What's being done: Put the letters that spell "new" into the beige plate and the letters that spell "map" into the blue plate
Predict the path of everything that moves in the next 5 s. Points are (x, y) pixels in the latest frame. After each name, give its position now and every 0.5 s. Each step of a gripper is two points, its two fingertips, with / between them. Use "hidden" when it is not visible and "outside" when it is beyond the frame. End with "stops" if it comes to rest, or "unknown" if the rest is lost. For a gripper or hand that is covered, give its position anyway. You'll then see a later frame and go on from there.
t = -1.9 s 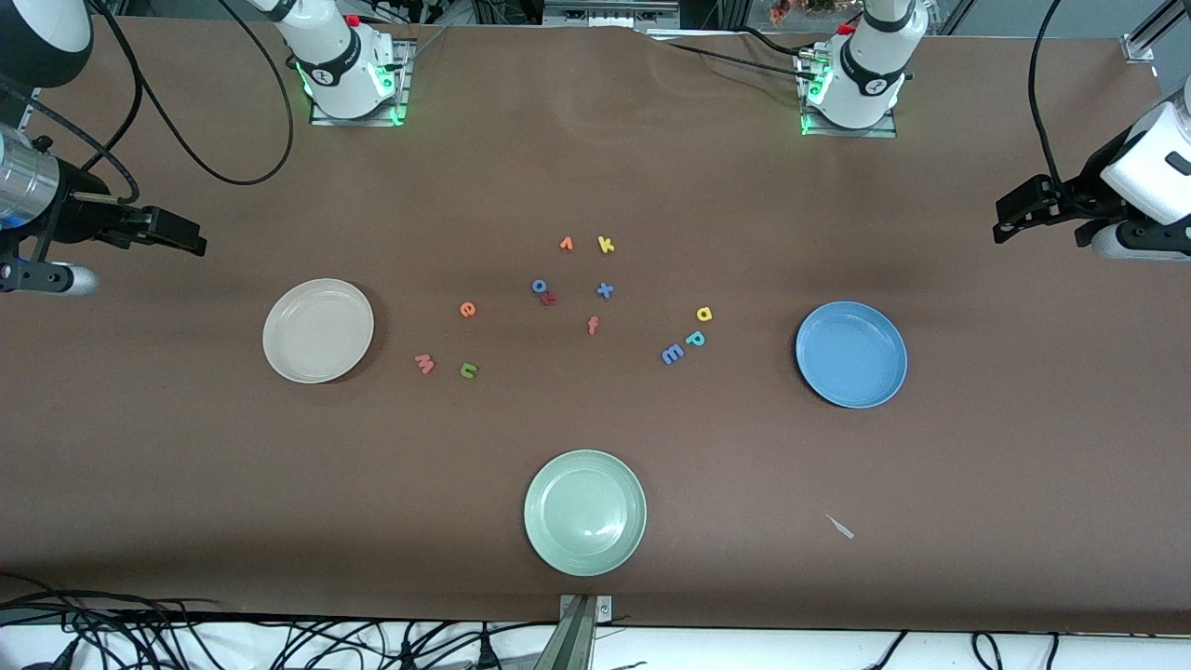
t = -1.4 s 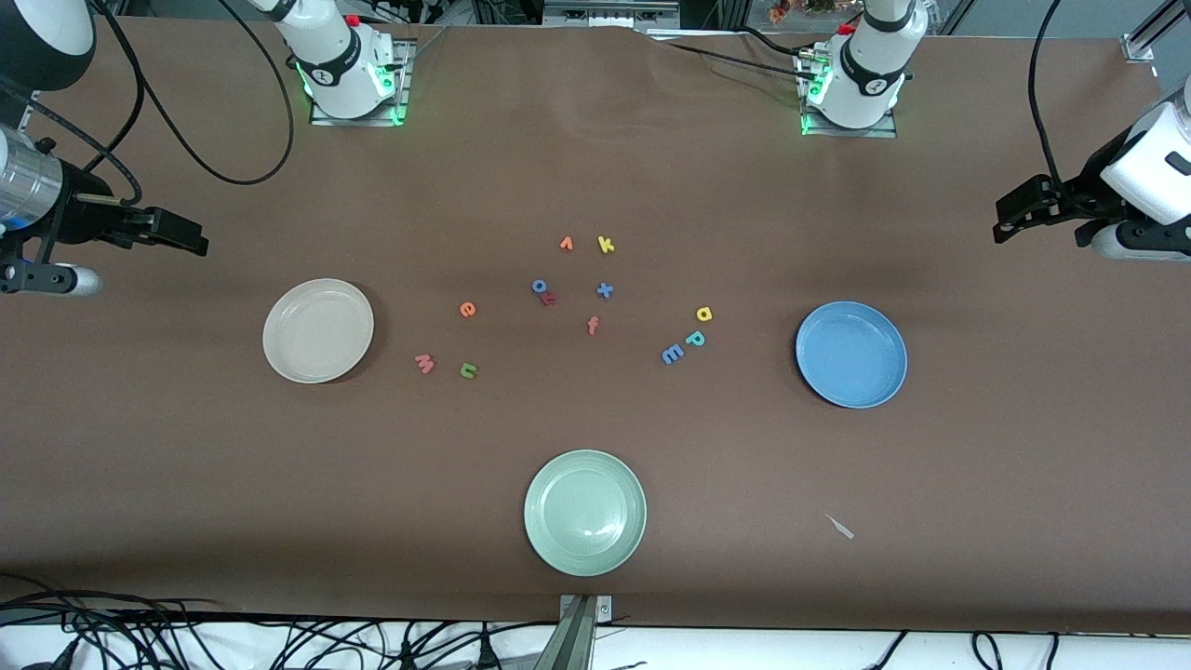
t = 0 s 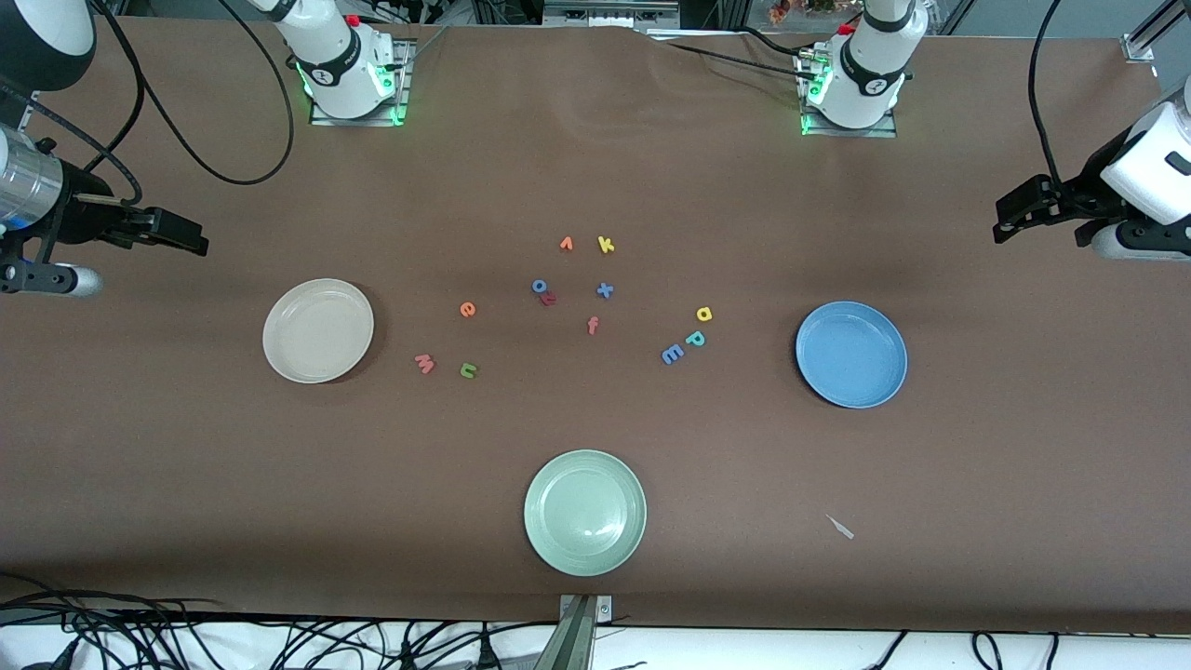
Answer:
robot's left gripper: (998, 235)/(1073, 238) (998, 235)/(1073, 238) (998, 235)/(1073, 238) (998, 235)/(1073, 238) (998, 235)/(1073, 238) (998, 235)/(1073, 238) (998, 235)/(1073, 238) (984, 241)/(1057, 245) (881, 250)/(948, 265) (738, 294)/(790, 319) (677, 333)/(720, 362)
robot's right gripper: (136, 242)/(203, 249) (136, 242)/(203, 249) (136, 242)/(203, 249) (136, 242)/(203, 249) (136, 242)/(203, 249) (135, 244)/(202, 250) (148, 256)/(213, 261) (193, 282)/(257, 283) (263, 320)/(323, 317) (324, 353)/(379, 346) (347, 369)/(398, 354)

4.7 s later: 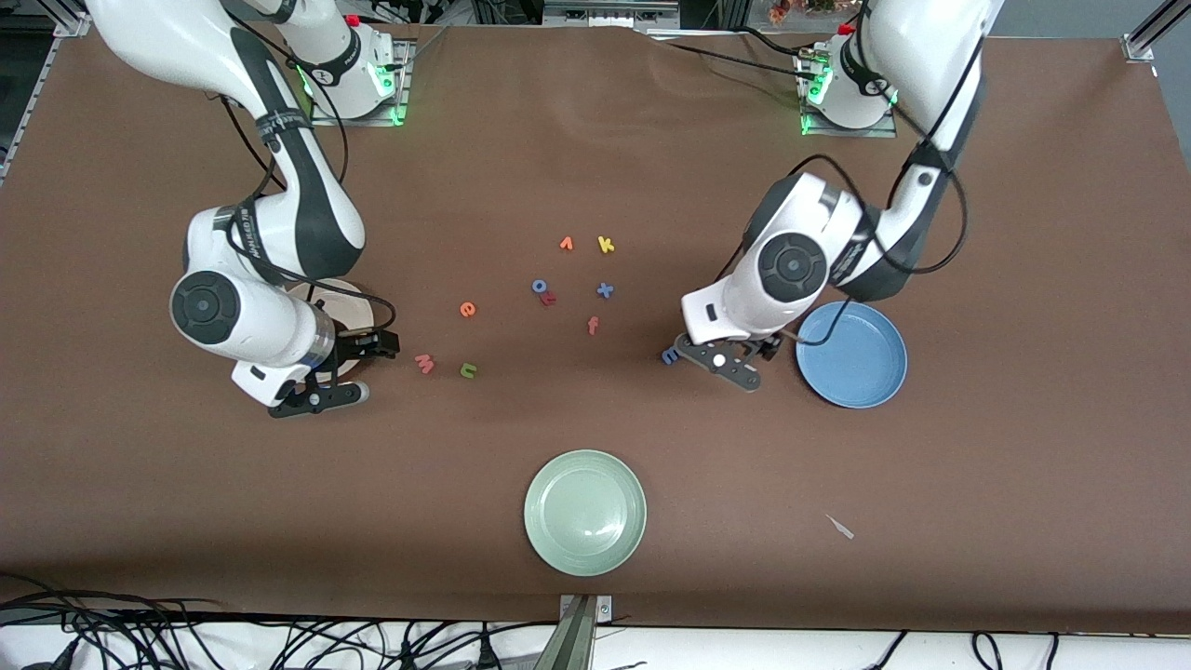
red letter w: (424, 363) (424, 363) (424, 363) hidden hidden hidden hidden (340, 351) (328, 350) hidden hidden
blue letter m: (672, 354) (672, 354) (672, 354) (672, 354) (672, 354) hidden hidden hidden hidden (824, 350) (824, 350)
robot's left gripper: (701, 318)/(748, 345) (665, 336)/(704, 367) (659, 334)/(691, 369) (663, 336)/(690, 368) (668, 350)/(676, 361) (723, 353)/(734, 363) (841, 354)/(854, 361) (822, 335)/(851, 351) (755, 316)/(804, 339) (680, 319)/(727, 332) (676, 328)/(722, 341)
robot's right gripper: (336, 363)/(389, 352) (362, 372)/(411, 354) (388, 369)/(432, 345) (401, 368)/(441, 341) (411, 364)/(437, 347) (419, 363)/(431, 356) (391, 363)/(404, 356) (330, 347)/(344, 341) (308, 343)/(341, 333) (340, 346)/(390, 341) (399, 343)/(445, 355)

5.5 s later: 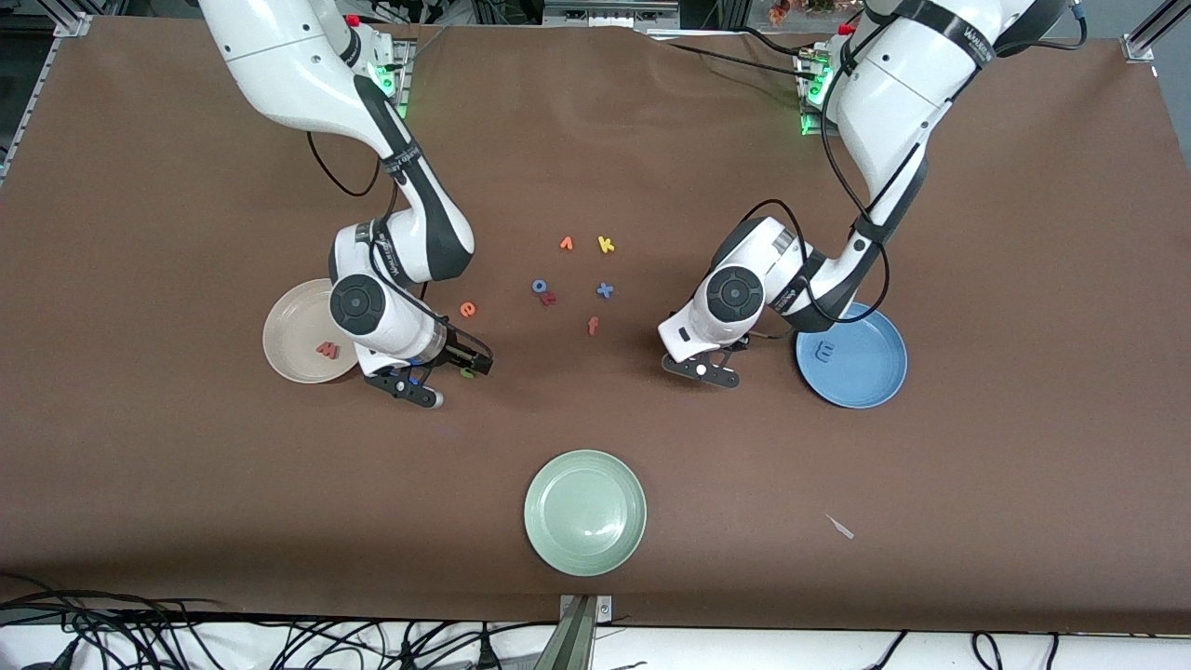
green letter n: (469, 370) hidden hidden hidden hidden hidden (331, 335) stops
robot's left gripper: (688, 334)/(715, 342) (695, 339)/(709, 343) (782, 344)/(797, 349) (852, 340)/(881, 351) (791, 321)/(841, 337) (688, 303)/(737, 299) (680, 313)/(726, 307) (685, 313)/(714, 309) (698, 313)/(712, 311) (782, 320)/(798, 320) (840, 326)/(876, 332)
robot's right gripper: (438, 349)/(481, 366) (441, 358)/(483, 375) (449, 361)/(484, 375) (462, 367)/(476, 372) (456, 359)/(469, 364) (379, 346)/(393, 347) (323, 333)/(339, 331) (312, 329)/(353, 325) (349, 319)/(399, 315) (402, 312)/(451, 314) (430, 306)/(476, 311)

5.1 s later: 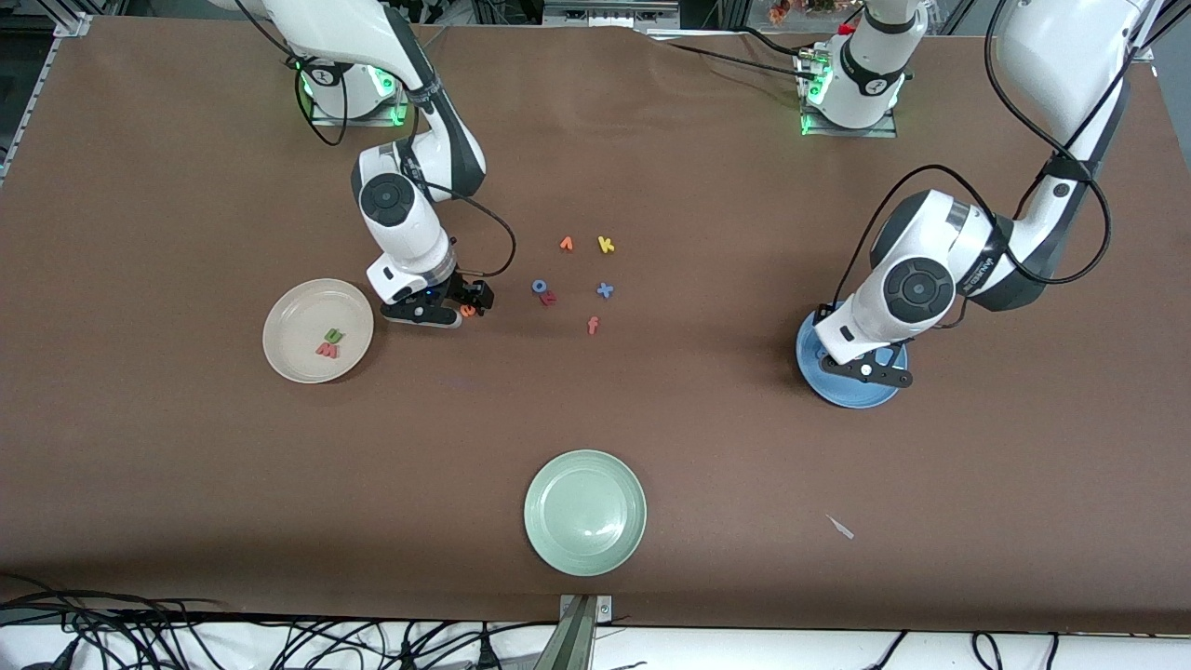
orange letter e: (467, 309) (467, 309) (452, 314) (437, 319) (421, 324) (398, 326) (374, 328) (357, 329) stops
robot's left gripper: (830, 324)/(877, 333) (869, 322)/(935, 327) (952, 295)/(1030, 296) (1006, 276)/(1079, 273) (988, 244)/(1066, 249) (990, 237)/(1068, 243) (979, 239)/(1052, 245) (993, 238)/(1066, 241) stops
robot's right gripper: (435, 306)/(480, 311) (449, 305)/(487, 311) (459, 307)/(483, 311) (467, 306)/(481, 309) (402, 318)/(417, 320) (330, 325)/(347, 326) (314, 316)/(360, 317) (286, 293)/(344, 293) (282, 281)/(343, 277) (221, 261)/(292, 252) (139, 239)/(213, 234)

